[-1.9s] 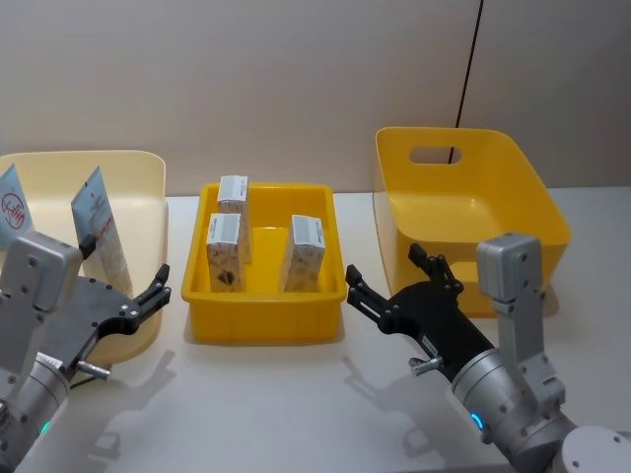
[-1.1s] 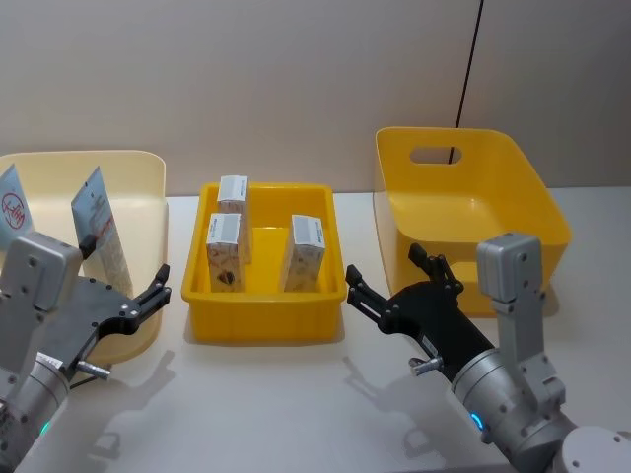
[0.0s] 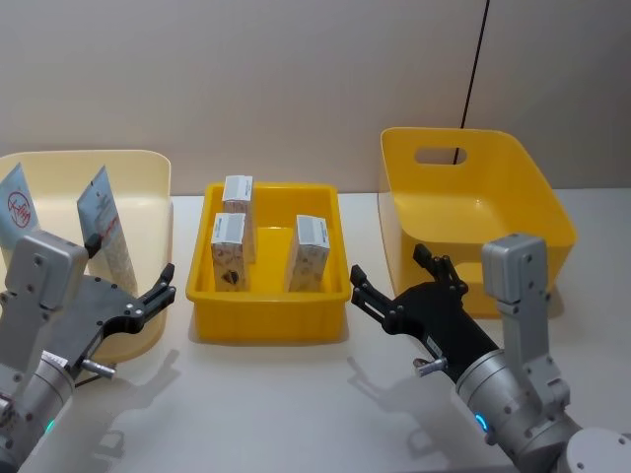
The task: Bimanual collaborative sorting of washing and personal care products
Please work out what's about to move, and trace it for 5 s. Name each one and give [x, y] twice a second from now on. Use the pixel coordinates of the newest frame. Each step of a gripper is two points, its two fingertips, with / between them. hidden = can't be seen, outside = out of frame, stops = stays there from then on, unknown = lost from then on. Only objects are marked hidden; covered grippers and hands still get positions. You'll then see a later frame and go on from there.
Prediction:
blue and white cleanser tube: [104, 237] [104, 237] [104, 237] [104, 237] [104, 237] [104, 237] [104, 237] [104, 237] [104, 233] [99, 229] [100, 218]
left gripper: [97, 236]/[171, 266] [97, 236]/[171, 266] [97, 236]/[171, 266] [95, 237]/[169, 266] [90, 237]/[164, 267] [61, 243]/[135, 269] [51, 231]/[123, 252] [53, 213]/[121, 228] [61, 201]/[122, 212] [87, 201]/[111, 206] [91, 187]/[113, 192]

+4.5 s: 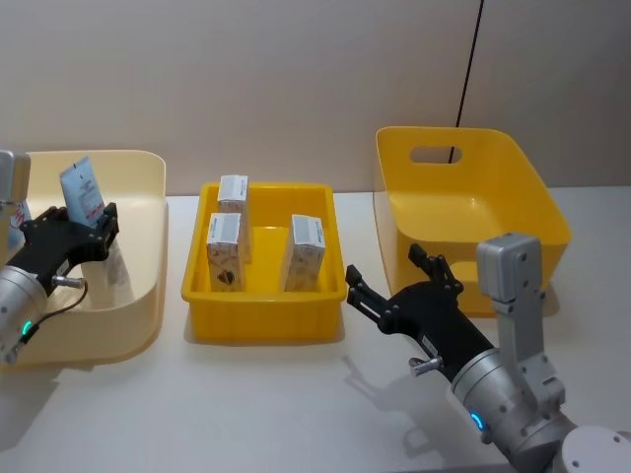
blue and white cleanser tube: [99, 229] [100, 218] [102, 207] [100, 180] [110, 155] [156, 176] [188, 194] [220, 211] [234, 219] stops
left gripper: [87, 201]/[111, 206] [91, 187]/[113, 192] [94, 174]/[114, 178] [93, 146]/[112, 151] [104, 120]/[124, 126] [154, 141]/[173, 150] [188, 159]/[206, 168] [223, 177]/[239, 187] [237, 184]/[253, 194] stops
right gripper: [351, 268]/[414, 247] [353, 268]/[416, 247] [354, 268]/[417, 247] [356, 268]/[419, 247] [356, 268]/[419, 247] [356, 268]/[419, 247] [356, 268]/[419, 247] [356, 268]/[419, 247] [354, 270]/[416, 249] [352, 283]/[409, 258] [331, 290]/[383, 260]

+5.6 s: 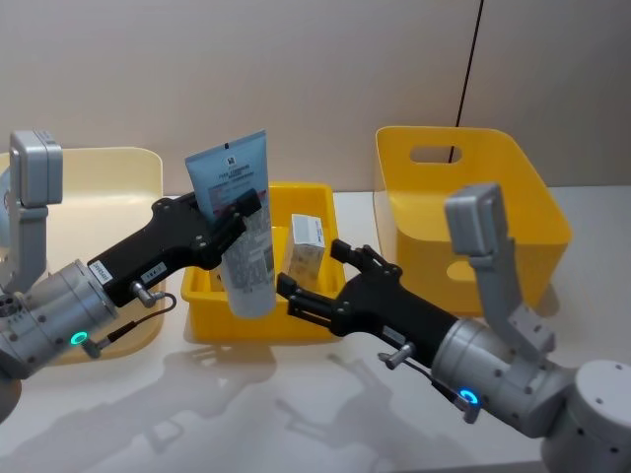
blue and white cleanser tube: [238, 222] [238, 222] [238, 222] [241, 222] [243, 223] [243, 224] [272, 203] [342, 163] [409, 126] [443, 130] [469, 144]
left gripper: [241, 186]/[256, 197] [241, 186]/[256, 197] [241, 186]/[256, 197] [244, 186]/[259, 196] [242, 184]/[265, 200] [234, 177]/[273, 207] [232, 175]/[277, 209] stops
right gripper: [281, 282]/[334, 246] [235, 281]/[290, 243] [208, 286]/[262, 248] [209, 280]/[250, 251] [208, 279]/[250, 252] [207, 279]/[249, 253] [233, 258]/[274, 232] [295, 210]/[339, 192] [358, 166]/[407, 154] [396, 166]/[444, 158] [427, 177]/[474, 172]

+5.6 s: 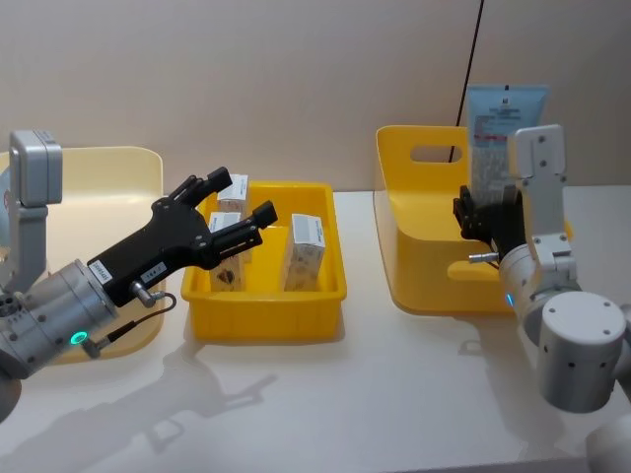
blue and white cleanser tube: [501, 161] [497, 181] [446, 203] [414, 213] [414, 217] [415, 217] [416, 217] [416, 217] [416, 217] hidden hidden
left gripper: [227, 174]/[272, 209] [227, 174]/[272, 209] [227, 174]/[272, 209] [228, 174]/[273, 209] [227, 176]/[273, 211] [212, 193]/[262, 226] [184, 213]/[242, 245] [147, 227]/[212, 257] [120, 234]/[190, 264] [110, 236]/[182, 265] [101, 237]/[174, 266]
right gripper: [464, 189]/[511, 188] [458, 195]/[515, 192] [454, 196]/[520, 192] [449, 184]/[518, 178] [438, 159]/[509, 150] [419, 165]/[489, 153] [379, 229]/[445, 211] [357, 266]/[420, 245] [346, 265]/[408, 244] [321, 258]/[381, 237] [297, 252]/[354, 230]

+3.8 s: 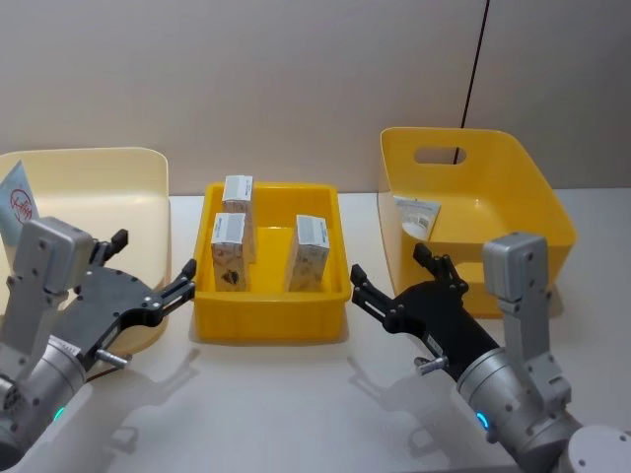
small white patterned carton: [306, 253] [306, 253] [306, 253] [306, 253] [306, 253] [306, 253] [306, 253] [306, 253] [301, 254] [304, 245] [331, 191]
left gripper: [124, 234]/[193, 263] [114, 235]/[185, 264] [104, 236]/[177, 265] [96, 238]/[170, 266] stops
right gripper: [356, 267]/[419, 247] [331, 261]/[392, 240] [307, 254]/[365, 233] [285, 249]/[342, 227] [278, 248]/[336, 228] [273, 247]/[332, 229] [277, 244]/[337, 229] [277, 241]/[331, 230] [286, 238]/[323, 230] [291, 227]/[328, 218] [322, 171]/[359, 165]

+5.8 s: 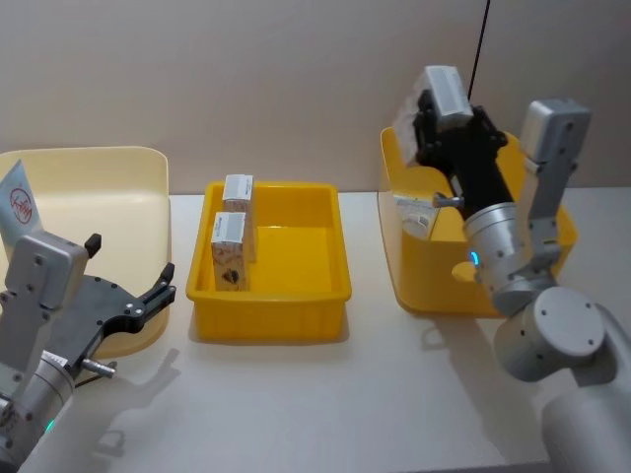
small white patterned carton: [432, 115] [469, 137] [484, 162] [479, 184] [474, 209] [470, 225] [469, 235] hidden hidden hidden [471, 248]
right gripper: [426, 95]/[463, 93] [461, 114]/[498, 115] [473, 138]/[511, 139] [466, 159]/[503, 159] [457, 177]/[495, 175] [442, 185]/[499, 181] [434, 183]/[499, 178] [416, 161]/[481, 156] [402, 153]/[466, 146] [390, 183]/[454, 172] [377, 214]/[441, 199]

